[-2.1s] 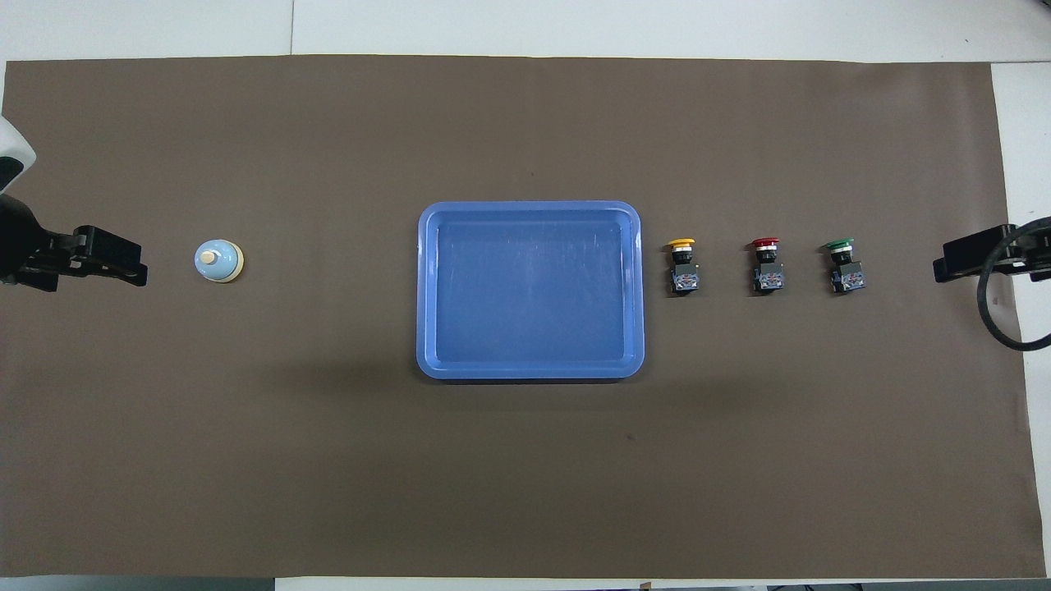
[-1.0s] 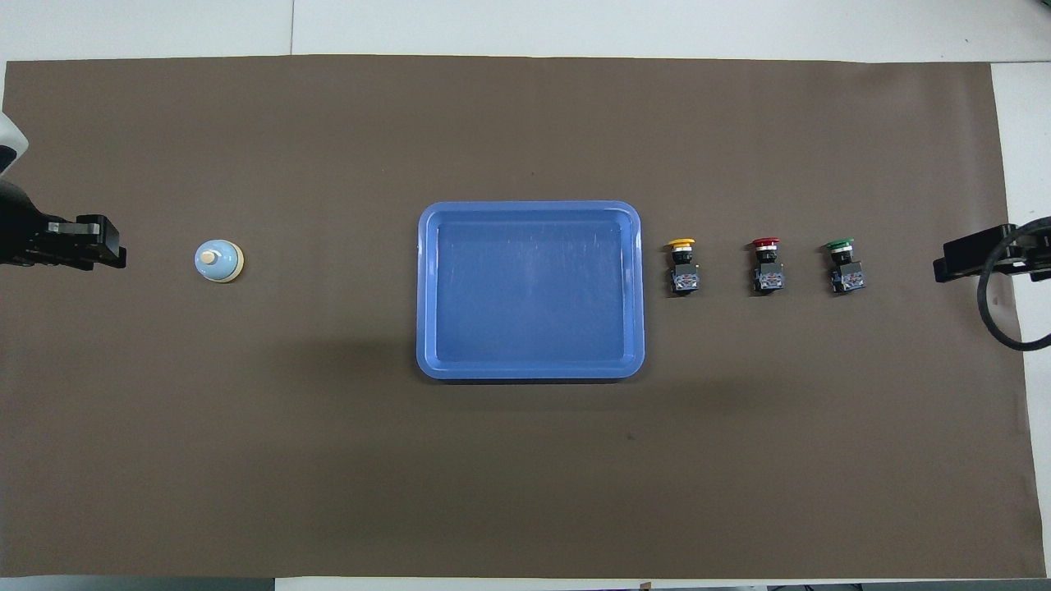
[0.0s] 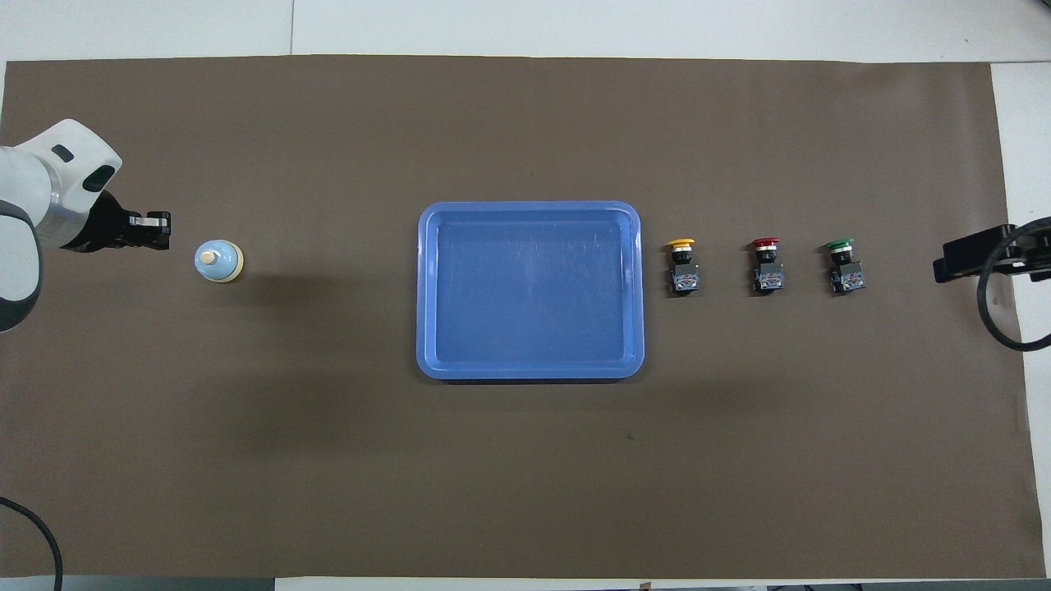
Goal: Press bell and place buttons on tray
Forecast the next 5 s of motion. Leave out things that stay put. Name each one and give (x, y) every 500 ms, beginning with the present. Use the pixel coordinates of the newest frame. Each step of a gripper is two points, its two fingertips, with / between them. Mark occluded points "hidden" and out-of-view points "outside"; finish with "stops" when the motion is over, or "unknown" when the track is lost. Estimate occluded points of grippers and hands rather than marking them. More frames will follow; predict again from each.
yellow push button: (683, 266) (683, 266) (683, 266) (683, 266) (683, 266) (683, 266) (683, 266) (683, 266) (683, 266) (681, 265) (659, 257)
robot's left gripper: (158, 238)/(157, 239) (176, 240)/(175, 240) (186, 249)/(185, 249) (190, 251)/(189, 251) (198, 251)/(197, 251) (165, 242)/(164, 242) (87, 249)/(76, 250) (97, 270)/(15, 274) (99, 285)/(10, 289) (107, 301)/(18, 304) (108, 301)/(20, 304)
robot's right gripper: (1034, 269)/(944, 270) (1034, 269)/(944, 270) (1034, 269)/(944, 270) (1034, 269)/(944, 270) (1034, 269)/(944, 270) (1034, 269)/(944, 270) (1034, 273)/(944, 275) (970, 262)/(886, 271) (765, 250)/(700, 254) (697, 271)/(655, 273) (687, 271)/(663, 271)

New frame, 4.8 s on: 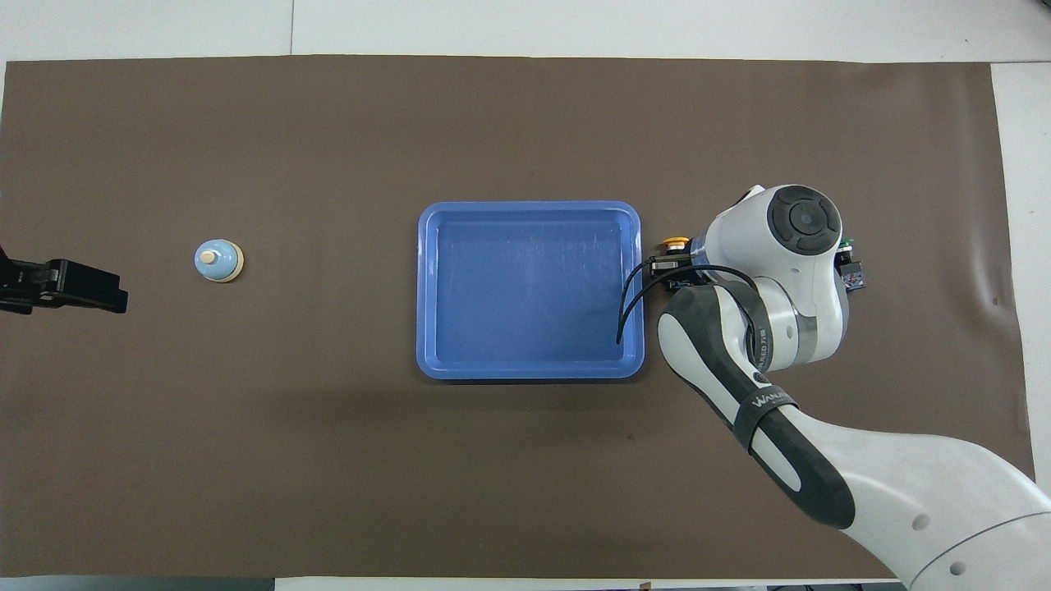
yellow push button: (678, 264) (620, 244) hidden (573, 269) (573, 269) (573, 269) (573, 269) (573, 269) hidden hidden hidden
red push button: hidden hidden (767, 266) (767, 266) hidden (767, 266) hidden hidden hidden hidden (516, 276)
robot's right gripper: (687, 272)/(663, 273) (637, 256)/(610, 256) (574, 283)/(549, 281) (621, 253)/(574, 254) (761, 207)/(702, 216) (793, 243)/(735, 247) (779, 266)/(735, 270) (727, 256)/(701, 257) (569, 284)/(542, 282) (518, 277)/(492, 275) (560, 263)/(507, 254)

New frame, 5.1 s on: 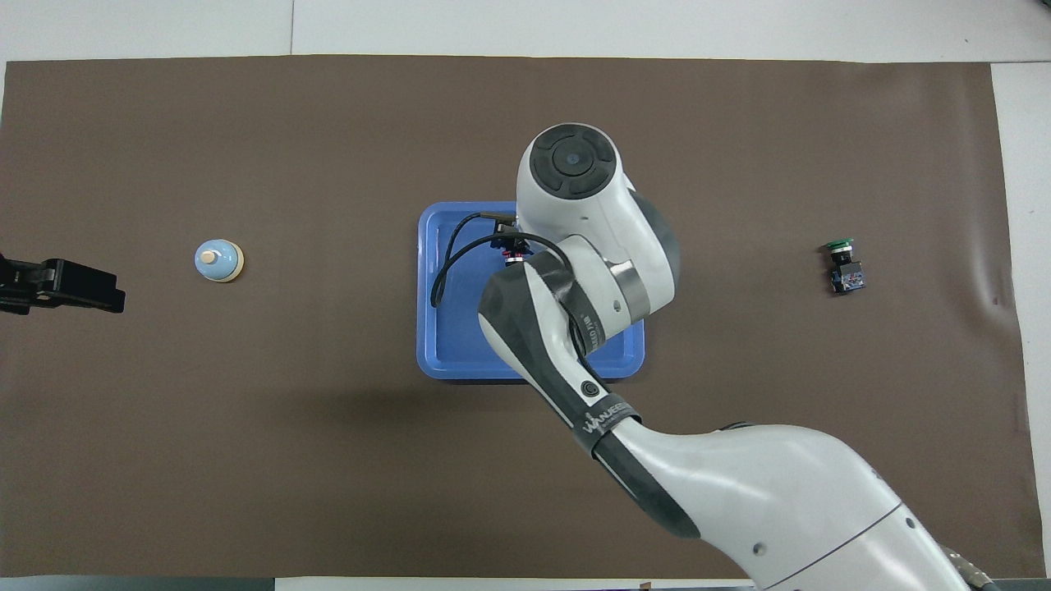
green push button: (846, 268) hidden (846, 268) (846, 268) hidden hidden hidden hidden (457, 277) stops
robot's right gripper: (581, 257)/(521, 247) (800, 202)/(738, 206) (871, 232)/(814, 241) (859, 269)/(823, 276) (751, 256)/(724, 258) (523, 291)/(496, 290) (462, 295)/(438, 293) (509, 261)/(451, 254) (621, 258)/(541, 253) (851, 273)/(761, 280) (885, 281)/(797, 292)

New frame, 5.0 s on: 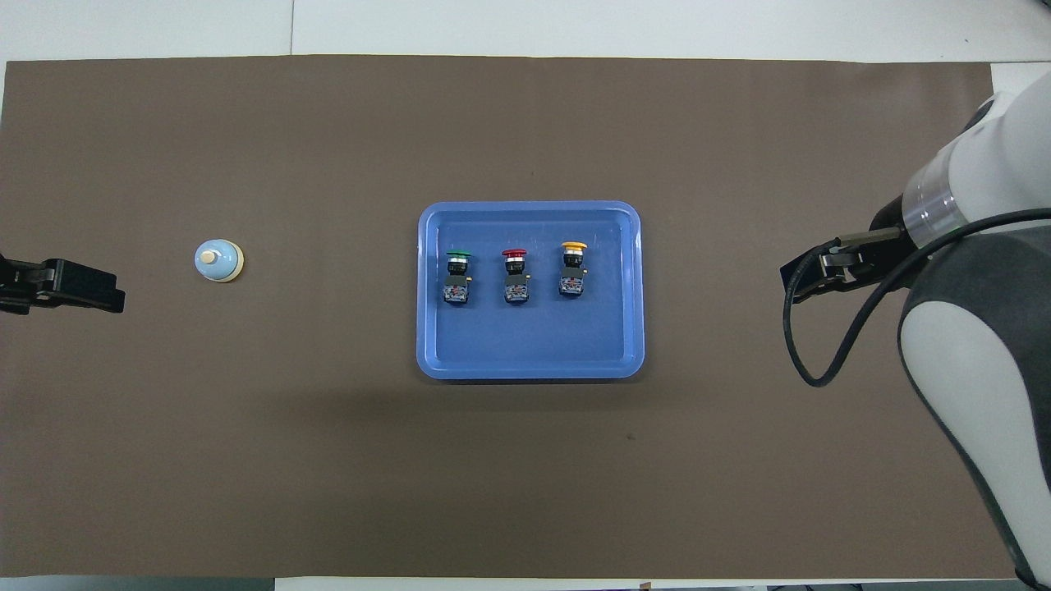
robot's right gripper: (885, 280)/(797, 291) (895, 280)/(808, 291) (912, 280)/(825, 291) (944, 276)/(857, 285) (955, 269)/(867, 279) (1006, 268)/(917, 270) stops

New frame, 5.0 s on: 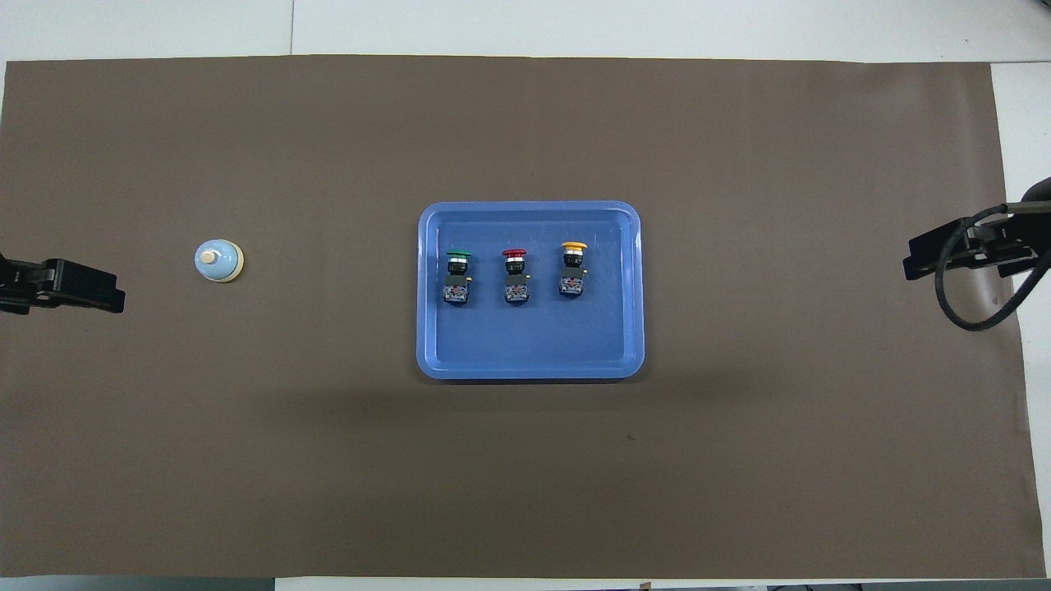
robot's left gripper: (108, 301)/(19, 304) (107, 301)/(19, 304) (131, 276)/(90, 278) (152, 260)/(152, 260) (169, 247)/(169, 247) (188, 244)/(187, 244) (194, 246)/(194, 246) (195, 245)/(194, 245) (110, 234)/(110, 234) (17, 274)/(16, 274) (73, 285)/(4, 291)

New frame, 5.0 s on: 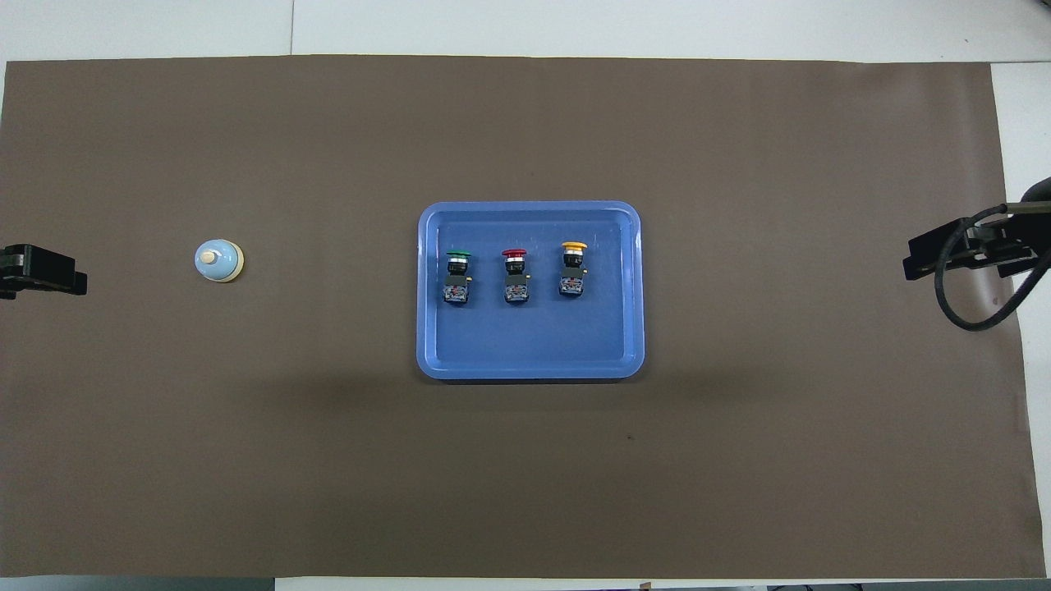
robot's left gripper: (70, 284)/(5, 289) (92, 291)/(6, 296) (100, 295)/(14, 294) (96, 295)/(11, 294) (95, 295)/(8, 294) (93, 295)/(7, 294) (90, 293)/(4, 292) (78, 286)/outside (87, 285)/(1, 283) (98, 286)/(12, 283) (100, 295)/(14, 291)

